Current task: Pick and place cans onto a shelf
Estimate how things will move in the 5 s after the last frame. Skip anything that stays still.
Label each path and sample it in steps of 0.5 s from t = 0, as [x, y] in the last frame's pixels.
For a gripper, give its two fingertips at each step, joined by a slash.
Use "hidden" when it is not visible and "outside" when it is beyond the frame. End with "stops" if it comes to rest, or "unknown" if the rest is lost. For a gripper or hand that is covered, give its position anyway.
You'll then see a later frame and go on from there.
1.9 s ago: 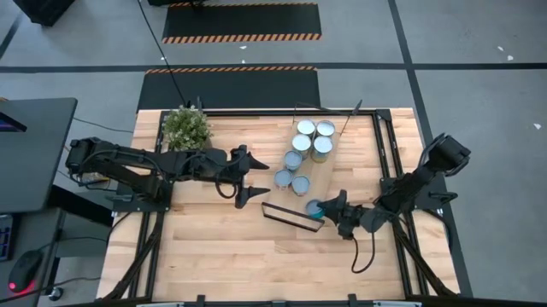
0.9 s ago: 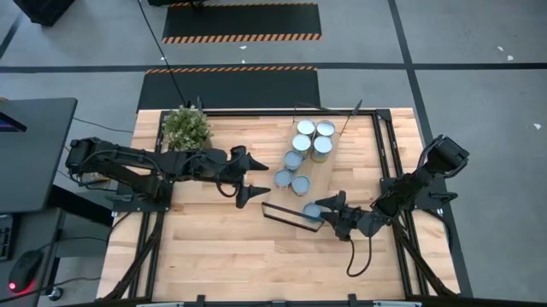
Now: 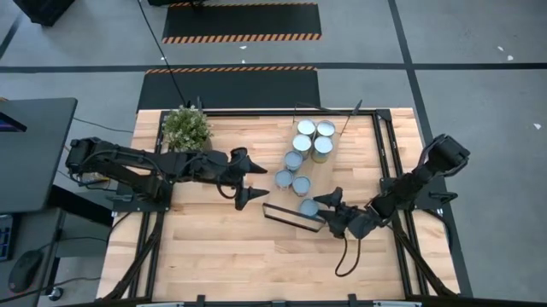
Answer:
short blue can: [309, 209] [305, 208] [309, 212] [309, 212] [304, 209] [301, 206] [301, 206] [301, 206] [301, 206] [296, 205] [294, 205]
robot's right gripper: [315, 211]/[314, 199] [315, 212]/[312, 201] [319, 210]/[317, 199] [322, 215]/[318, 204] [311, 213]/[307, 202] [315, 211]/[310, 202] [313, 211]/[309, 205] [313, 212]/[312, 210] [314, 211]/[314, 211] [305, 210]/[305, 209] [306, 210]/[305, 209]

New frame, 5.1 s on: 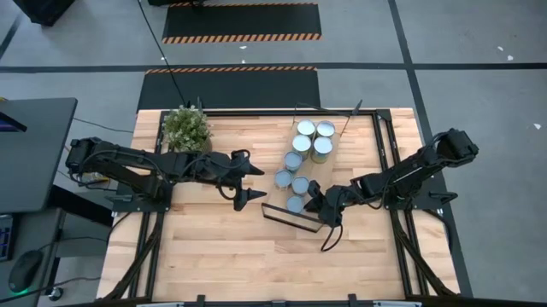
robot's left gripper: [264, 174]/[267, 193] [265, 175]/[268, 195] [266, 182]/[269, 202] [265, 187]/[268, 206] [264, 195]/[266, 214] [263, 195]/[265, 215] [263, 195]/[265, 214] [262, 193]/[264, 213] [264, 183]/[267, 203] [263, 170]/[273, 183] [270, 174]/[281, 183]
robot's right gripper: [306, 211]/[304, 208] [306, 210]/[301, 204] [303, 209]/[298, 203] [301, 209]/[296, 204] [297, 208]/[293, 203] [294, 207]/[290, 202] [297, 205]/[293, 200] [303, 198]/[300, 192] [311, 185]/[309, 178] [312, 182]/[311, 174] [318, 184]/[317, 176]

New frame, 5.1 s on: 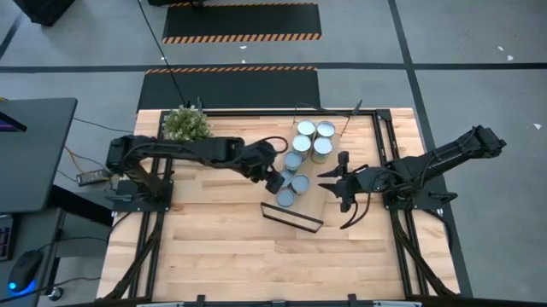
robot's left gripper: [271, 176]/[282, 184] [276, 181]/[286, 187] [283, 188]/[291, 192] [283, 189]/[291, 191] [286, 194]/[294, 196] [283, 199]/[291, 201] [276, 199]/[284, 201] [277, 199]/[285, 202] [279, 187]/[285, 192] [276, 178]/[276, 178] [276, 167]/[276, 167]
robot's right gripper: [319, 184]/[318, 176] [324, 185]/[324, 177] [328, 194]/[327, 186] [331, 206]/[329, 198] [329, 213]/[326, 205] [328, 212]/[325, 205] [328, 212]/[325, 205] [329, 212]/[326, 205] [329, 212]/[326, 205] [335, 208]/[332, 200] [343, 200]/[341, 191]

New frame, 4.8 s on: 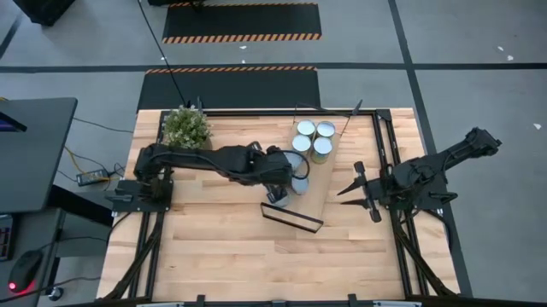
robot's left gripper: [274, 170]/[274, 170] [274, 160]/[274, 160] [259, 171]/[259, 171] [239, 178]/[239, 178] [224, 174]/[224, 174] [210, 170]/[210, 170] [210, 169]/[210, 170] [212, 171]/[213, 173] stops
robot's right gripper: [341, 204]/[338, 195] [350, 194]/[348, 185] [357, 181]/[355, 172] [355, 177]/[354, 169] [353, 176]/[354, 167] [349, 170]/[350, 162] stops

